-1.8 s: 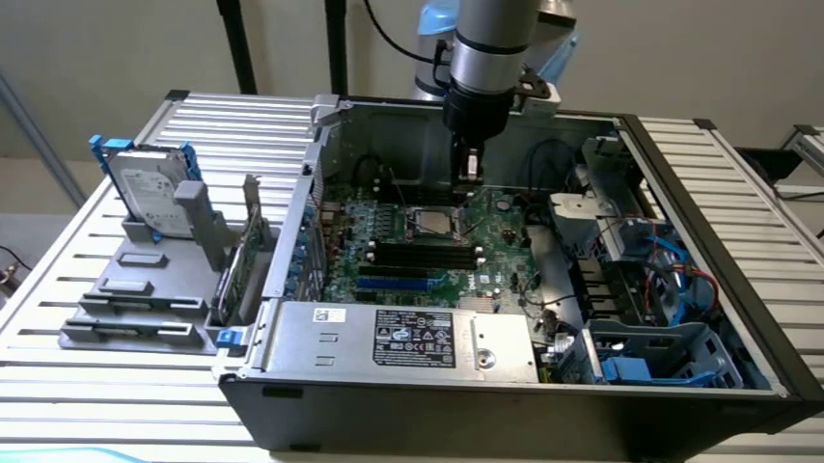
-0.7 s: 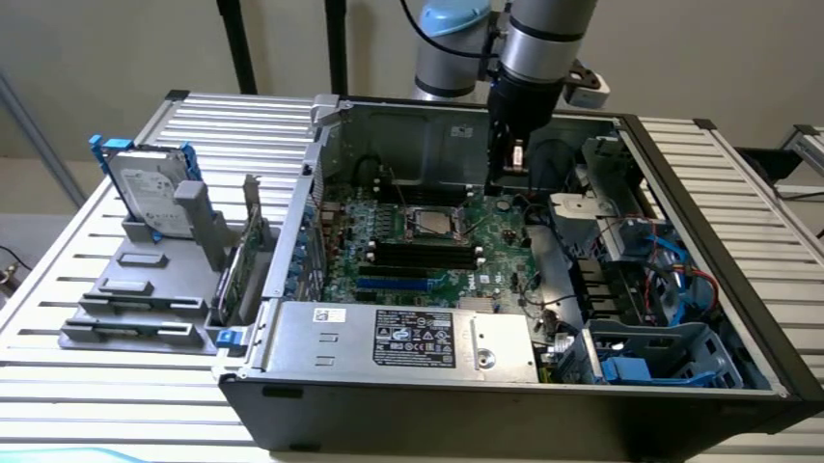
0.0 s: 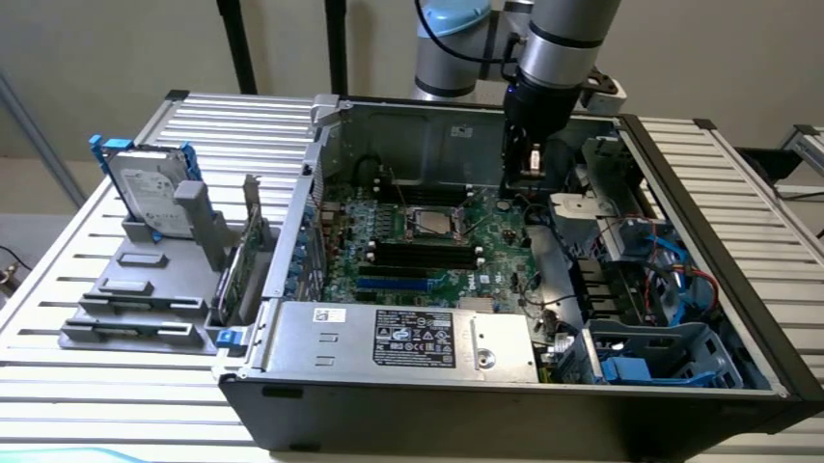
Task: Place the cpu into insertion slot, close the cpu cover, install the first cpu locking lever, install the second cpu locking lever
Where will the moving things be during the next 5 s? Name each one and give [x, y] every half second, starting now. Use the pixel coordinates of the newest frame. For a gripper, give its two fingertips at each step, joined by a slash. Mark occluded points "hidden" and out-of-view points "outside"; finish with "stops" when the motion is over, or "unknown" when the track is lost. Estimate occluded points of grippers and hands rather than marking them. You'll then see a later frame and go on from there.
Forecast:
metal cpu socket cover: [471, 216] [471, 216] [471, 216] [471, 216] [468, 214] [464, 213] [460, 211] [453, 212] [447, 212] [442, 215] [437, 220]
gripper: [506, 200]/[505, 200] [504, 205]/[504, 205] [502, 208]/[502, 208] [491, 208]/[491, 207] [484, 207]/[484, 207] [478, 208]/[478, 207] [473, 210]/[473, 210] [465, 214]/[465, 213] [456, 216]/[456, 216] [447, 219]/[447, 219] [431, 221]/[431, 221]

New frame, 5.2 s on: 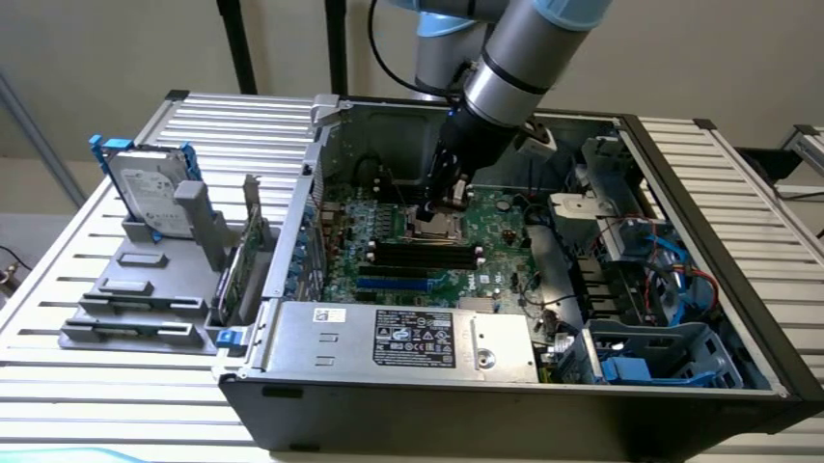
gripper: [425, 221]/[425, 220] [414, 219]/[414, 218] [410, 217]/[410, 216] [410, 219]/[410, 218] [409, 220]/[409, 220] [409, 222]/[409, 222] [409, 225]/[409, 225] [408, 227]/[408, 227] [408, 227]/[408, 226] [408, 220]/[408, 220] [397, 220]/[397, 220]

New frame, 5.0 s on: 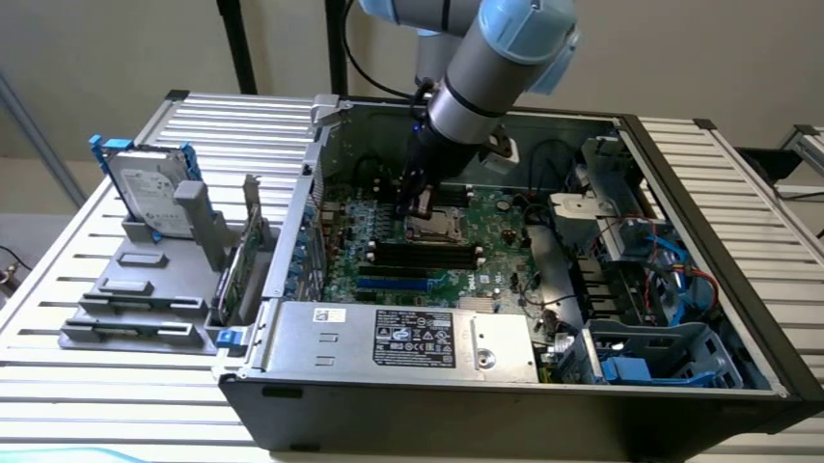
gripper: [397, 220]/[397, 220] [383, 221]/[383, 221] [375, 220]/[375, 220] [375, 220]/[375, 220] [375, 220]/[375, 220] [375, 220]/[375, 220] [375, 220]/[375, 220] [373, 217]/[373, 217] [373, 214]/[373, 214] [374, 210]/[374, 210] [374, 206]/[374, 206]

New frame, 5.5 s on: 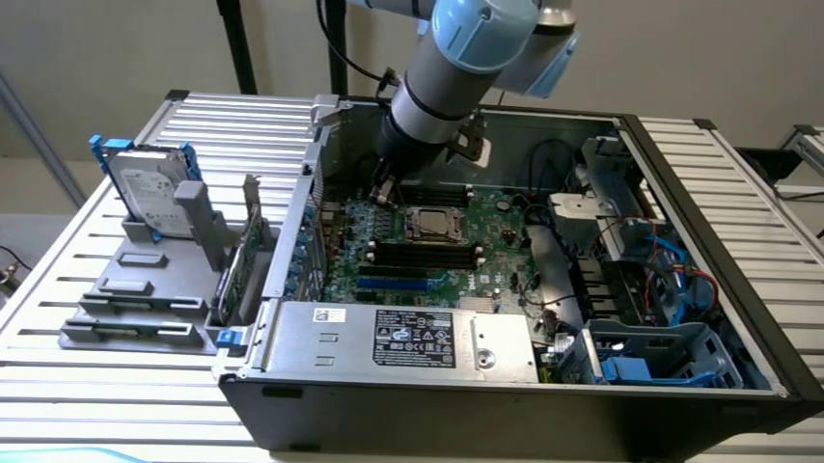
metal cpu locking lever: [398, 188] [398, 188] [398, 188] [398, 188] [398, 188] [398, 188] [398, 188] [401, 187] [404, 186] [408, 187] [416, 188]
gripper: [374, 201]/[374, 201] [374, 196]/[374, 196] [374, 192]/[374, 191] [374, 187]/[374, 186] [376, 184]/[376, 183] [380, 182]/[380, 182] [383, 180]/[383, 180] [387, 179]/[387, 179] [391, 176]/[391, 175] [394, 174]/[394, 174] [402, 175]/[403, 174]

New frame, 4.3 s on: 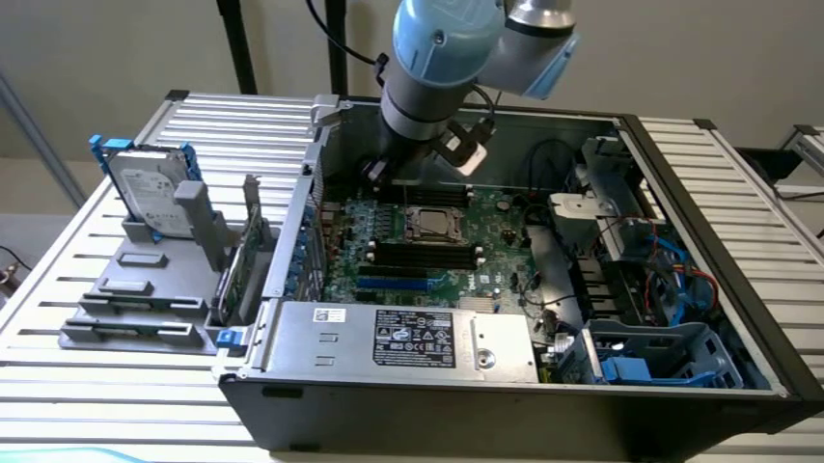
metal cpu locking lever: [406, 186] [413, 187] [420, 189] [425, 192] stops
gripper: [393, 174]/[393, 174] [398, 174]/[398, 174] [411, 175]/[411, 175] [415, 178]/[415, 177] [415, 183]/[415, 182] [414, 187]/[414, 187] [413, 191]/[414, 191] [412, 196]/[412, 196] stops

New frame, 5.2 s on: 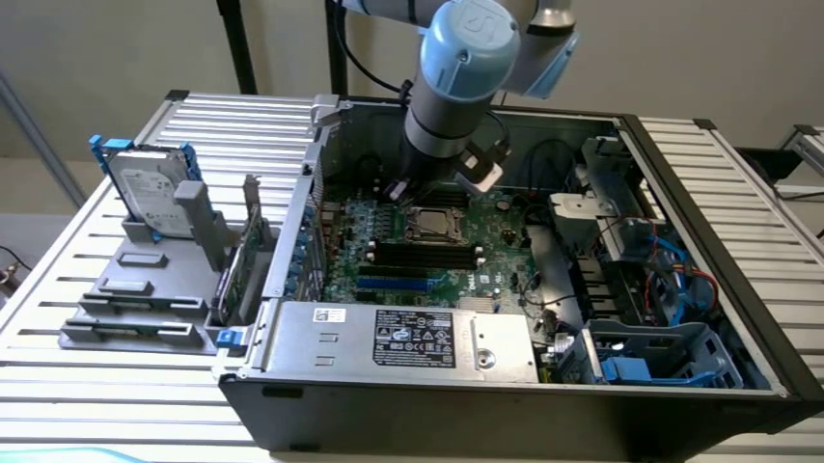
gripper: [411, 200]/[411, 200] [413, 201]/[414, 200] [417, 201]/[417, 201] [417, 201]/[417, 201] [417, 201]/[417, 201] [420, 202]/[420, 202] stops

